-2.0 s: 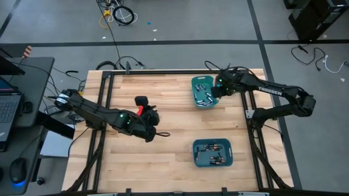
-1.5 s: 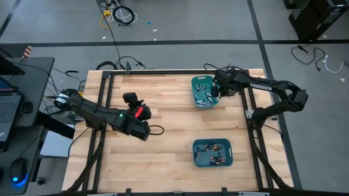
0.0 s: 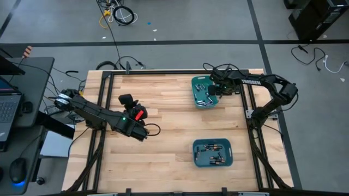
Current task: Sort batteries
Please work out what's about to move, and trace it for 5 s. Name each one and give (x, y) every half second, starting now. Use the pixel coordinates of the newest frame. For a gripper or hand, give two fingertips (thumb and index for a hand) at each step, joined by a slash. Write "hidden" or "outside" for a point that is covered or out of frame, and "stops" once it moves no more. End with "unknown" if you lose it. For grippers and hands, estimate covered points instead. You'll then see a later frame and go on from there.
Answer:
black and copper battery: hidden hidden hidden hidden hidden hidden (221, 112) (218, 119) hidden hidden hidden
robot's left gripper: (138, 100)/(139, 103) (138, 100)/(139, 103) (137, 100)/(139, 104) (138, 102)/(139, 105) (138, 102)/(139, 105) (138, 102)/(139, 105) (138, 102)/(139, 105) (138, 102)/(140, 106) (139, 102)/(141, 106) (147, 105)/(149, 108) (174, 137)/(174, 142)
robot's right gripper: (219, 94)/(223, 94) (221, 97)/(225, 97) (220, 96)/(224, 96) (221, 97)/(224, 97) (223, 98)/(223, 98) (228, 98)/(228, 98) (226, 105)/(227, 105) (217, 140)/(218, 139) (218, 154)/(219, 152) (213, 146)/(213, 142) (219, 145)/(218, 141)

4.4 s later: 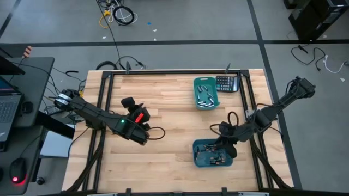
blue tray with batteries: (213, 152) (213, 152) (213, 152) (213, 152) (212, 152) (210, 152) (202, 151) (190, 147) (183, 145) (182, 142) (181, 139)
black and copper battery: hidden hidden hidden (214, 150) (213, 150) (211, 150) (203, 149) (192, 145) (185, 143) (184, 140) (184, 138)
robot's left gripper: (143, 103)/(145, 106) (172, 130)/(172, 134) (175, 139)/(175, 140) (176, 145)/(176, 145) (177, 151)/(177, 151) (176, 162)/(176, 162) (175, 165)/(175, 165) (176, 165)/(176, 165) (169, 161)/(169, 161) (165, 148)/(165, 148) (163, 141)/(163, 141)
robot's right gripper: (215, 149)/(215, 145) (216, 144)/(215, 140) (240, 139)/(240, 138) (238, 148)/(238, 148) (234, 159)/(234, 159) (232, 163)/(232, 163) (223, 163)/(223, 163) (207, 153)/(207, 153) (202, 151)/(202, 151) (201, 150)/(201, 150) (202, 147)/(202, 147)

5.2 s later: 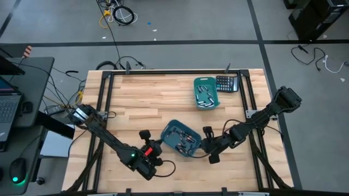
robot's left gripper: (163, 139)/(163, 139) (170, 145)/(170, 145) (175, 147)/(175, 147) (178, 114)/(178, 114) (186, 109)/(186, 109) (180, 107)/(180, 107) (176, 143)/(176, 143) (171, 156)/(171, 156) (167, 152)/(167, 152) (162, 152)/(162, 152) (159, 135)/(159, 135)
robot's right gripper: (199, 147)/(199, 147) (193, 146)/(193, 146) (193, 146)/(193, 146) (193, 122)/(193, 122) (192, 115)/(192, 115) (192, 114)/(192, 114) (201, 112)/(201, 112) (199, 122)/(199, 122) (198, 128)/(198, 128) stops

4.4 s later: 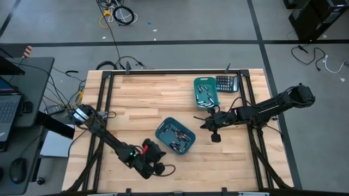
blue tray with batteries: (176, 136) (176, 135) (176, 134) (176, 133) (176, 133) (176, 133) (171, 128) (165, 121) stops
black and copper battery: (178, 135) (179, 134) (179, 134) (179, 133) (179, 133) (179, 133) (175, 128) (168, 122) stops
robot's left gripper: (166, 153)/(166, 153) (159, 139)/(159, 139) (154, 127)/(154, 127) (157, 138)/(157, 138) (175, 150)/(175, 150) (179, 151)/(179, 151) (179, 155)/(179, 155) (172, 155)/(172, 155) (169, 143)/(169, 143) (173, 139)/(173, 139) (172, 142)/(172, 142)
robot's right gripper: (201, 128)/(201, 128) (201, 129)/(201, 129) (201, 128)/(201, 128) (206, 137)/(206, 137) (201, 144)/(201, 144) (195, 148)/(195, 148) (184, 146)/(184, 146) (175, 136)/(175, 136) (180, 136)/(180, 136) (187, 122)/(187, 122) (181, 121)/(181, 121)

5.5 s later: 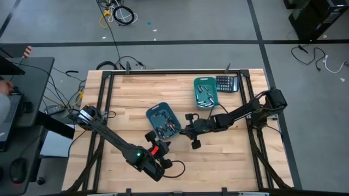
blue tray with batteries: (164, 121) (164, 121) (163, 117) (164, 112) (164, 112) (163, 108) (161, 103) (160, 98) stops
black and copper battery: (167, 121) (167, 121) (166, 118) (166, 114) (166, 114) (166, 110) (165, 105) (163, 100) stops
human hand: (12, 89)/(10, 82) (12, 89)/(10, 81) (9, 88)/(6, 81) (9, 88)/(7, 82) (12, 89)/(9, 82) (12, 90)/(9, 83) (9, 93)/(8, 85) (10, 137)/(20, 133) (14, 161)/(38, 159) (29, 166)/(58, 161) (22, 169)/(39, 168)
robot's left gripper: (170, 141)/(170, 141) (168, 145)/(168, 145) (161, 136)/(161, 136) (158, 130)/(158, 130) (169, 138)/(169, 138) (169, 126)/(169, 126) (165, 118)/(165, 118) (164, 114)/(164, 114) (162, 112)/(162, 112) (169, 123)/(169, 123) (164, 118)/(164, 118)
robot's right gripper: (179, 133)/(179, 133) (184, 133)/(184, 133) (187, 132)/(187, 132) (188, 131)/(188, 131) (189, 131)/(189, 131) (196, 125)/(196, 125) stops

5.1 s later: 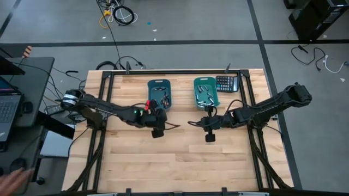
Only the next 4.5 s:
blue tray with batteries: (159, 95) (159, 95) (159, 95) (159, 91) (159, 87) (159, 84) stops
black and copper battery: (162, 99) (162, 99) (162, 99) (162, 96) hidden hidden (162, 88) stops
human hand: (20, 169)/(33, 170) outside outside outside outside (32, 159)/(22, 166) outside outside outside outside
robot's left gripper: (163, 117)/(163, 117) (160, 114)/(160, 114) (160, 111)/(160, 111) (159, 106)/(159, 106) (160, 101)/(160, 101) (159, 98)/(159, 98) (161, 102)/(161, 102) (170, 112)/(170, 112) (170, 126)/(170, 126) (166, 133)/(166, 133)
robot's right gripper: (196, 124)/(196, 124) (196, 123)/(196, 123) (196, 123)/(196, 123) (196, 123)/(196, 123) (196, 123)/(196, 123) (196, 123)/(196, 123) (196, 125)/(196, 125) (206, 109)/(206, 109) (222, 91)/(222, 91) (222, 88)/(222, 88)

